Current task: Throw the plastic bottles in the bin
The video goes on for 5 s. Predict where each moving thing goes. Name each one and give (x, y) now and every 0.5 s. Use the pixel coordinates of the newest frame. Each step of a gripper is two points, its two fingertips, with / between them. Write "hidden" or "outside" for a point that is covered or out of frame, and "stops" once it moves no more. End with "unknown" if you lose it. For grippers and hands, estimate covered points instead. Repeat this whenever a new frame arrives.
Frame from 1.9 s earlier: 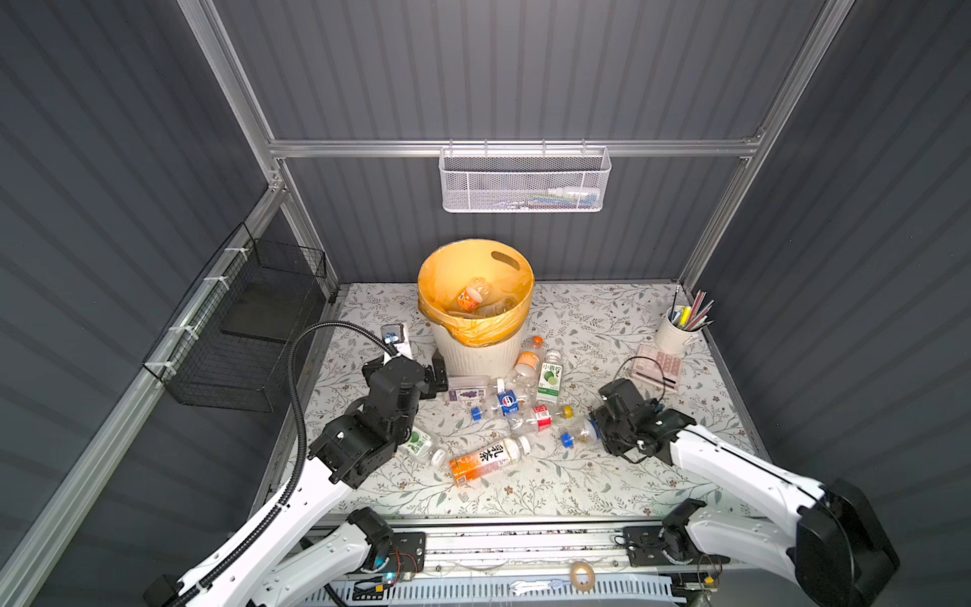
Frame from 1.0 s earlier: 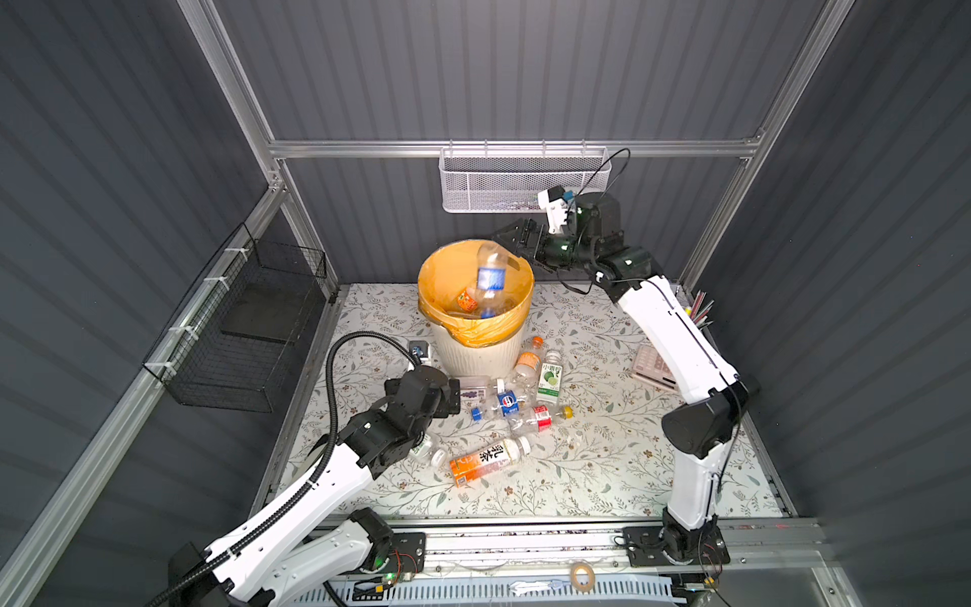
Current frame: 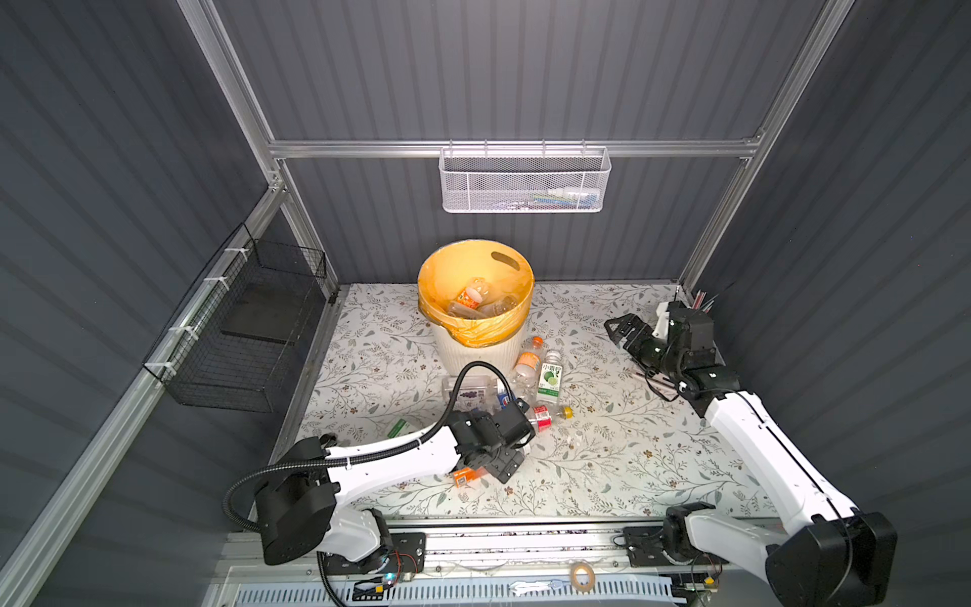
orange and white bottle with white cap: (487, 458) (489, 466) (490, 475) (497, 361) (487, 251) (488, 293) (489, 302) stops
left gripper: (499, 420)/(513, 475) (496, 432)/(514, 483) (479, 460)/(508, 484) (478, 365)/(507, 384) (466, 267)/(498, 278) (419, 261)/(479, 264) (397, 316)/(459, 318) (397, 357)/(445, 363) (396, 393)/(434, 402) (398, 440)/(432, 424) (400, 452)/(436, 427)
right gripper: (605, 325)/(630, 357) (610, 323)/(636, 361) (614, 325)/(639, 364) (617, 328)/(641, 367) (619, 328)/(642, 370) (623, 330)/(644, 373) (610, 345)/(634, 385) (585, 353)/(613, 388) (581, 355)/(611, 388) (587, 355)/(618, 390) (592, 356)/(621, 391)

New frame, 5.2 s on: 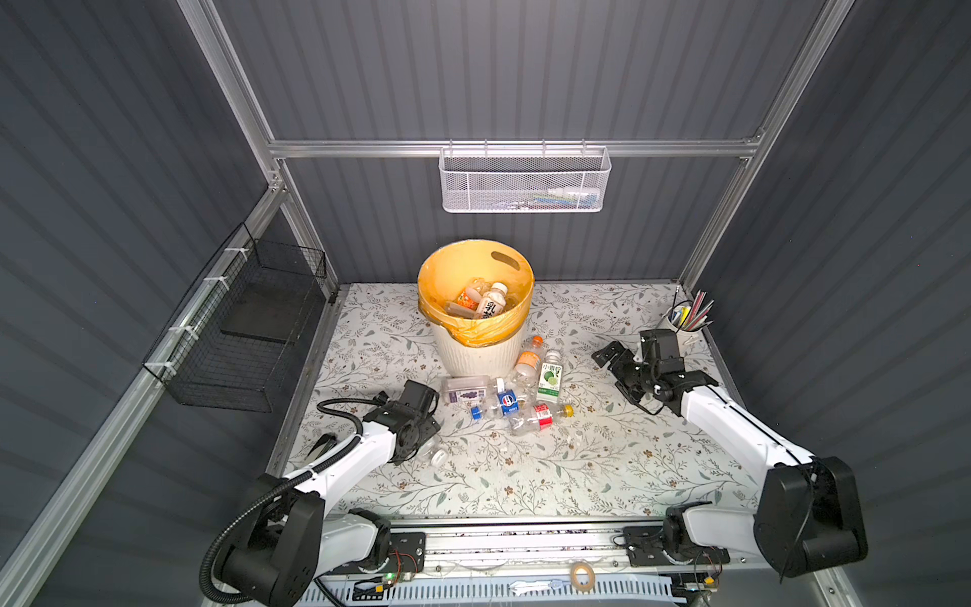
green-label bottle: (416, 442) (415, 438) (448, 363) (481, 288) hidden hidden hidden hidden hidden hidden hidden
green-label bottle: (549, 378) (549, 378) (549, 378) (549, 378) (549, 378) (549, 378) (550, 378) (561, 378) (584, 379) (590, 382) (601, 346)
left gripper: (401, 454)/(437, 428) (400, 447)/(436, 425) (419, 347)/(459, 335) (438, 247)/(482, 246) (388, 288)/(440, 285) (374, 340)/(425, 347) (390, 363)/(432, 387) (393, 361)/(435, 387) (396, 360)/(437, 388) (396, 360)/(437, 388) (398, 367)/(437, 396)
right gripper: (593, 357)/(622, 392) (598, 361)/(625, 394) (597, 358)/(624, 393) (596, 355)/(624, 392) (582, 356)/(611, 389) (558, 361)/(586, 387) (543, 366)/(568, 387) (549, 371)/(576, 386) (567, 377)/(602, 392) (572, 375)/(607, 389) (585, 344)/(612, 358)

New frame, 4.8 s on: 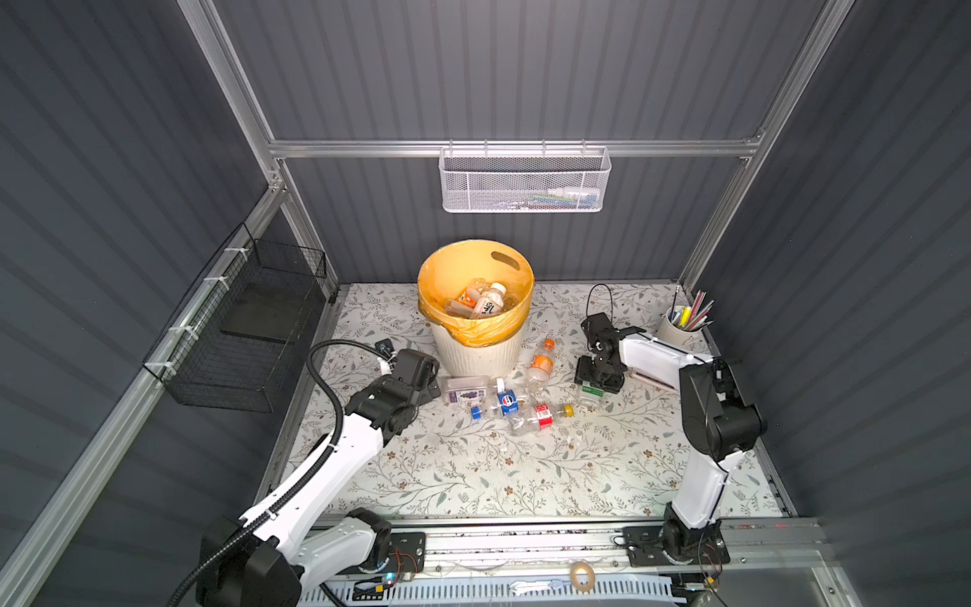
green-label bottle: (593, 379) (610, 308) (501, 241) (473, 291) (467, 300) stops
red-label bottle with yellow cap: (540, 417) (540, 417) (540, 417) (540, 417) (540, 417) (540, 417) (540, 417) (540, 417) (544, 420) (576, 392) (577, 281)
left gripper: (398, 361)/(439, 392) (398, 373)/(435, 402) (405, 373)/(443, 402) (406, 375)/(444, 395) (424, 376)/(458, 393) (423, 376)/(457, 393) (418, 379)/(451, 395) (413, 382)/(446, 397) (409, 386)/(442, 401) stops
right gripper: (577, 373)/(608, 387) (595, 311)/(616, 325) (493, 238)/(514, 255) (550, 266)/(569, 287) (577, 326)/(601, 344) (572, 377)/(602, 404) (556, 389)/(583, 426) (540, 394)/(561, 438) (541, 402)/(557, 436) (573, 378)/(588, 409) (579, 271)/(596, 300)

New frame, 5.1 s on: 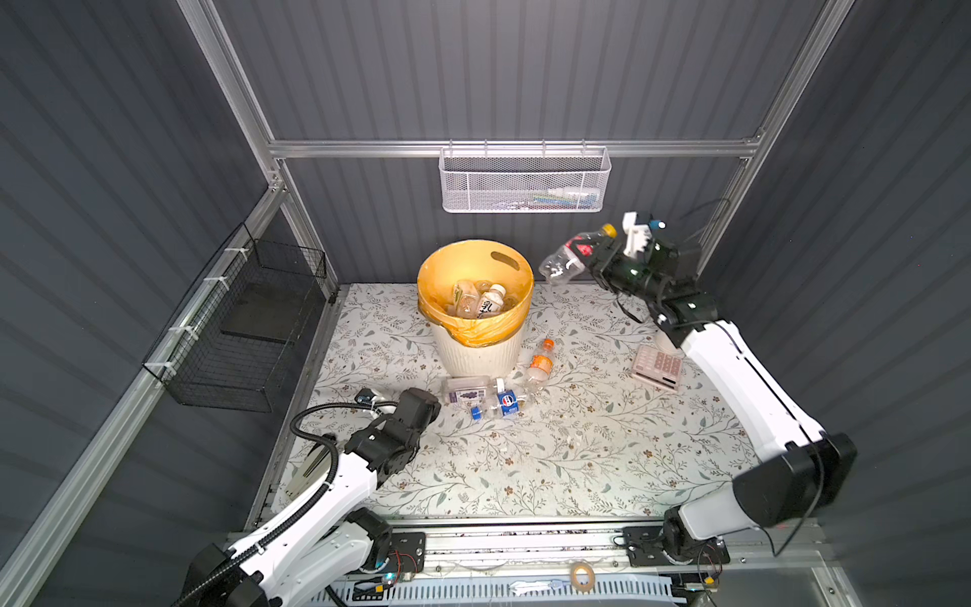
green-label bottle: (467, 300) (464, 296) (458, 291) (458, 291) (458, 291) (458, 291) (458, 291) (458, 291) (458, 291) (450, 290) (449, 290)
red-label bottle with yellow cap: (575, 255) (473, 300) (476, 302) (476, 302) (476, 302) (476, 302) (476, 302) (476, 302) (476, 302) (464, 305) (461, 306)
clear bottle with orange cap and label: (542, 363) (542, 363) (542, 363) (542, 363) (542, 363) (552, 363) (571, 347) (571, 286) (500, 249) (482, 249) (494, 267)
right gripper: (578, 246)/(596, 275) (517, 246)/(539, 264) (552, 297)/(572, 316) (549, 337)/(578, 357) (537, 351)/(564, 370) (544, 359)/(566, 376) (560, 348)/(584, 364) (562, 285)/(584, 305) (499, 237)/(522, 258) (536, 251)/(560, 272) (546, 293)/(571, 313)

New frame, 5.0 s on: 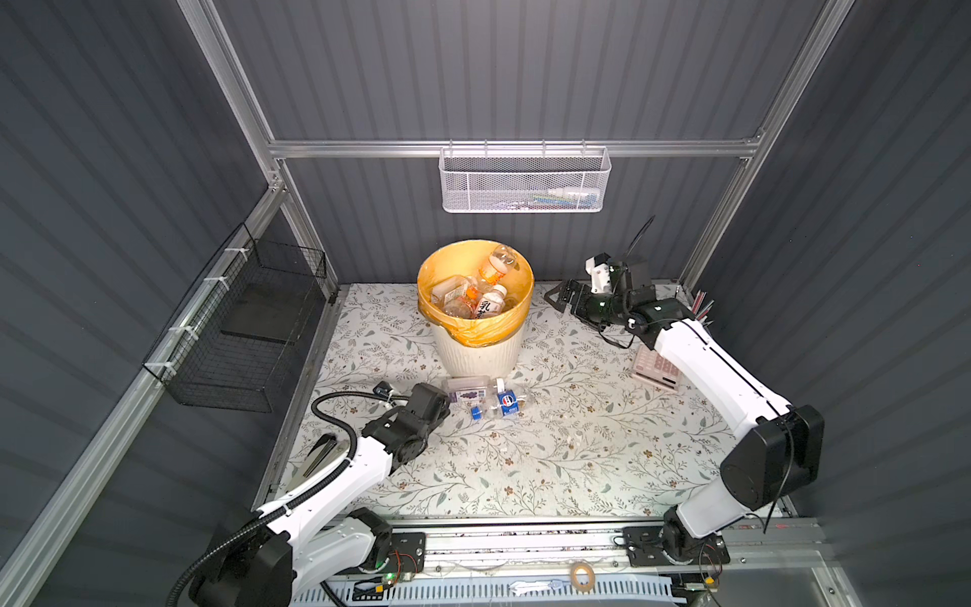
blue-label bottle: (505, 402) (505, 402) (505, 402) hidden (516, 414) (524, 366) (489, 263) hidden (467, 284) stops
left gripper: (417, 388)/(451, 404) (426, 381)/(457, 405) (501, 366)/(516, 419) (519, 381)/(523, 429) (512, 392)/(525, 431) (505, 367)/(524, 391) (461, 281)/(494, 297) (423, 295)/(476, 303) (402, 341)/(452, 350) (411, 373)/(447, 392) (427, 373)/(451, 394)
right gripper: (546, 296)/(572, 316) (546, 355)/(575, 381) (560, 360)/(586, 390) (572, 360)/(596, 392) (575, 360)/(599, 392) (577, 358)/(600, 391) (581, 356)/(603, 390) (586, 356)/(607, 389) (580, 359)/(601, 391) (560, 365)/(581, 393) (535, 369)/(552, 392)

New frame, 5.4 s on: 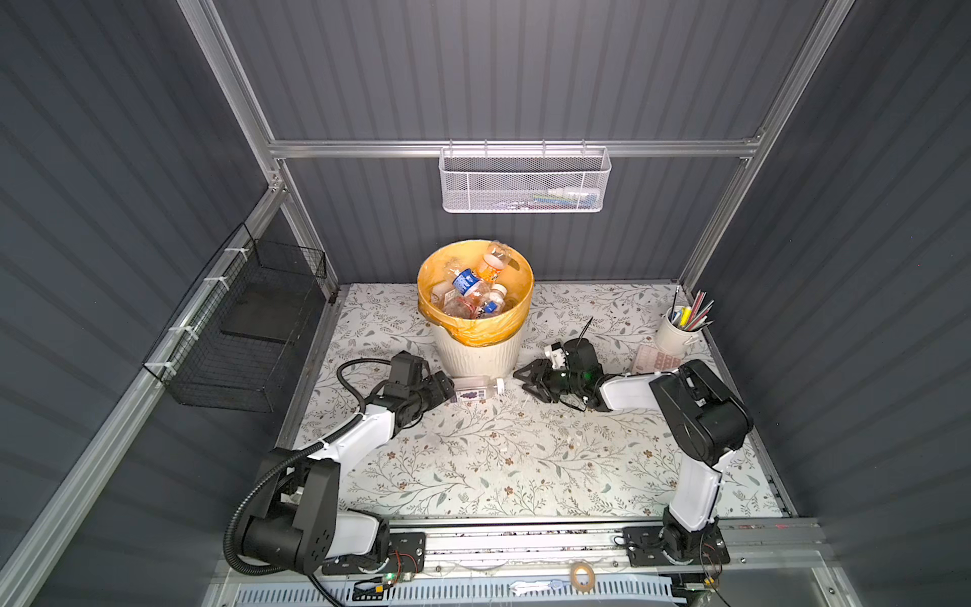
square purple-label bottle: (473, 390) (476, 390) (489, 398) (503, 406) (501, 406) (498, 404) (509, 405) (557, 412) (584, 409) (595, 360) (606, 310)
left gripper: (440, 373)/(454, 396) (451, 375)/(462, 395) (466, 377)/(478, 395) (481, 379)/(494, 396) (459, 380)/(472, 400) (442, 382)/(455, 404) (437, 384)/(451, 407) stops
right gripper: (514, 373)/(528, 392) (504, 372)/(517, 389) (514, 386)/(526, 403) (526, 401)/(536, 418) (517, 396)/(529, 411) (502, 398)/(513, 417) (505, 393)/(516, 424) (546, 403)/(567, 424) (565, 406)/(596, 416) (580, 358)/(605, 372) (595, 309)/(614, 328)

